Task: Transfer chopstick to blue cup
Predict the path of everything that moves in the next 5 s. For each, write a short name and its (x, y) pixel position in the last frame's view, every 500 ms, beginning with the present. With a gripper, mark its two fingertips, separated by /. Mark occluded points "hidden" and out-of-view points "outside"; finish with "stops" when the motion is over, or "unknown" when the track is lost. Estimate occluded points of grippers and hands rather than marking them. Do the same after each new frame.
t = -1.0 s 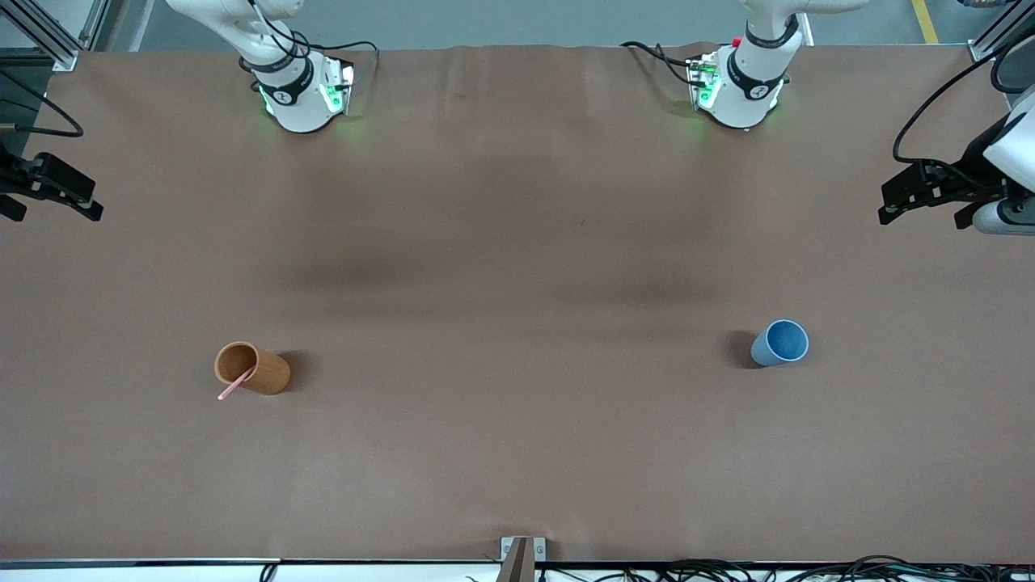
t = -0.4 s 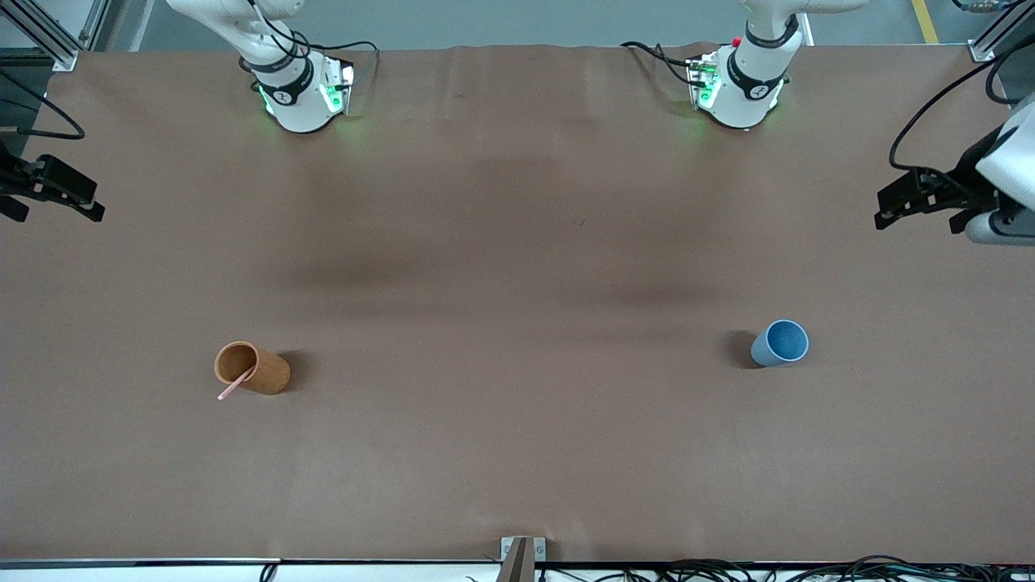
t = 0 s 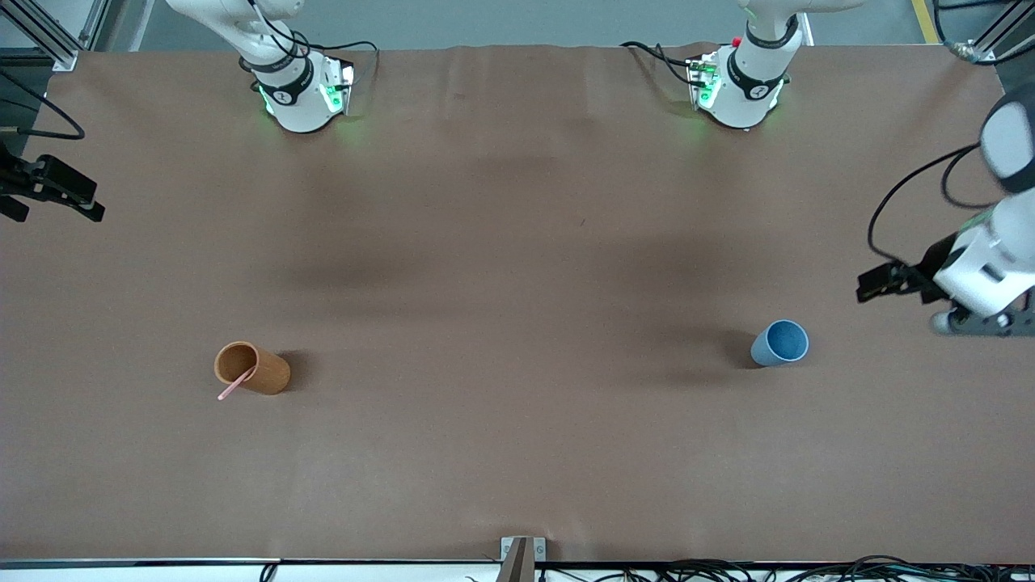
blue cup: (779, 343) (779, 343) (779, 343) (760, 338) (661, 324) (607, 316) (562, 308) (535, 304) stops
pink chopstick: (243, 378) (243, 378) (243, 378) (243, 378) (243, 378) (243, 378) (243, 378) (239, 372) (223, 356) (283, 334) (424, 311)
robot's left gripper: (861, 297)/(919, 298) (798, 338)/(846, 338) (784, 335)/(812, 335) (795, 345)/(797, 345) (693, 327)/(696, 327) (556, 285)/(558, 285) (547, 295)/(549, 294) (538, 306)/(563, 299) (609, 344)/(659, 329) (734, 310)/(795, 305) (812, 259)/(879, 262)
robot's right gripper: (28, 215)/(98, 216) (42, 243)/(111, 242) (96, 332)/(159, 329) (143, 376)/(200, 374) (172, 393)/(223, 391) (188, 401)/(232, 399) (210, 401)/(226, 400) (214, 401)/(219, 401) (153, 378)/(159, 377) (239, 351)/(245, 351) (437, 302)/(443, 302)

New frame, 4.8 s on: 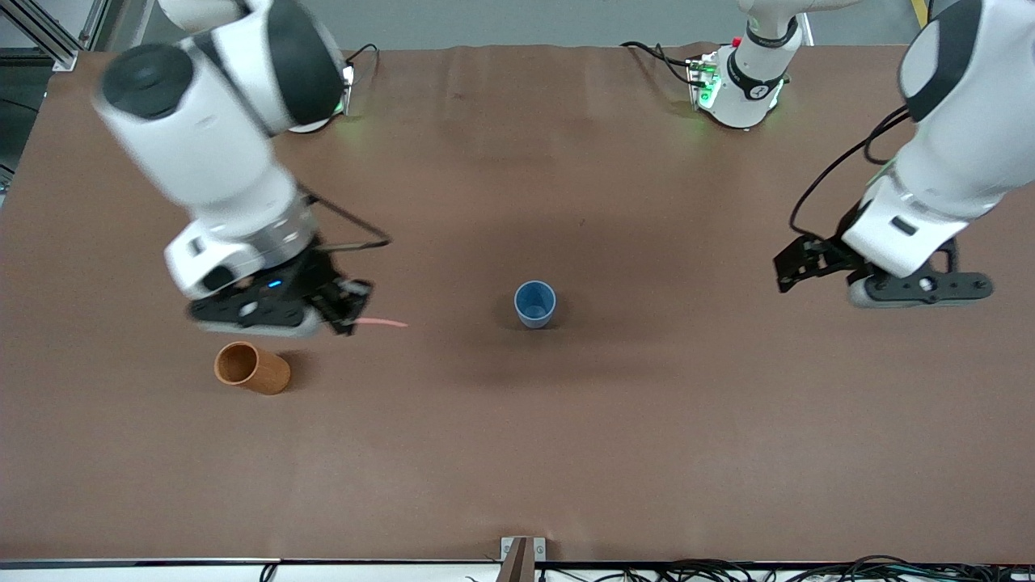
pink chopstick: (378, 322) (476, 300) (533, 287) (528, 295) (526, 309) (524, 318) stops
robot's left gripper: (784, 285)/(848, 285) (834, 225)/(904, 232) (853, 191)/(925, 199) (853, 195)/(924, 202) (851, 195)/(922, 203) (851, 195)/(921, 203) (851, 195)/(921, 203) (850, 195)/(920, 202) (849, 200)/(919, 207) stops
robot's right gripper: (345, 329)/(351, 329) (505, 281)/(511, 280) (520, 280)/(526, 280) (515, 284)/(520, 284) (521, 302)/(531, 302) (466, 312)/(517, 314) (281, 324)/(345, 334) (124, 286)/(189, 301) (31, 220)/(101, 229) outside/(64, 207) (11, 210)/(84, 213)

